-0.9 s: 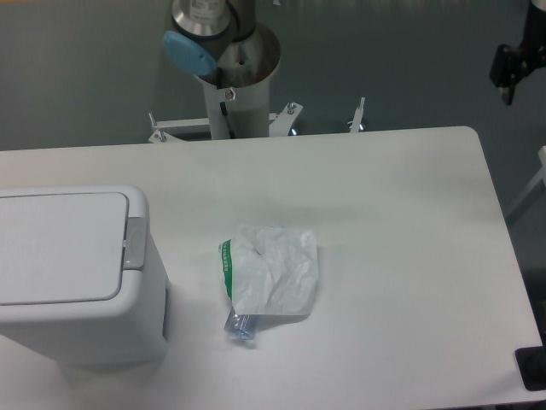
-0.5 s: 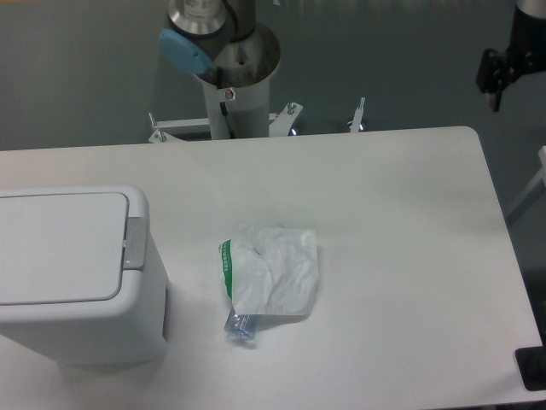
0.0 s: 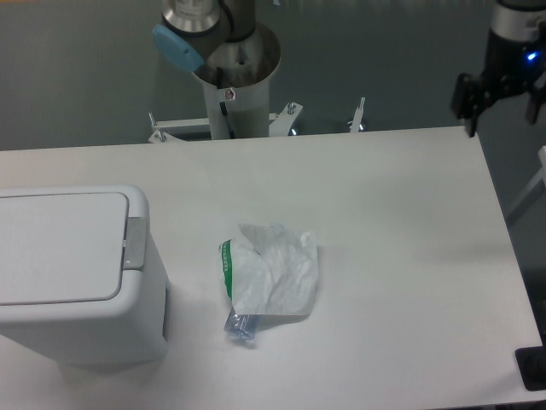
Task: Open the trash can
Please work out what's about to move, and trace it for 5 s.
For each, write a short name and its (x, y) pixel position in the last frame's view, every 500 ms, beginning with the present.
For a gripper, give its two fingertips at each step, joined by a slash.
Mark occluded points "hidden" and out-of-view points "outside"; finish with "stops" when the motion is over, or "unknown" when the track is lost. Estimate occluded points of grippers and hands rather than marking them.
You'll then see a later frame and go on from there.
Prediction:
gripper: (536, 116)/(477, 130) (456, 166)/(399, 179) (347, 208)/(291, 223) (311, 213)/(251, 227) (265, 232)/(201, 241) (236, 242)/(171, 247) (215, 239)/(149, 242) (215, 241)/(150, 244) stops

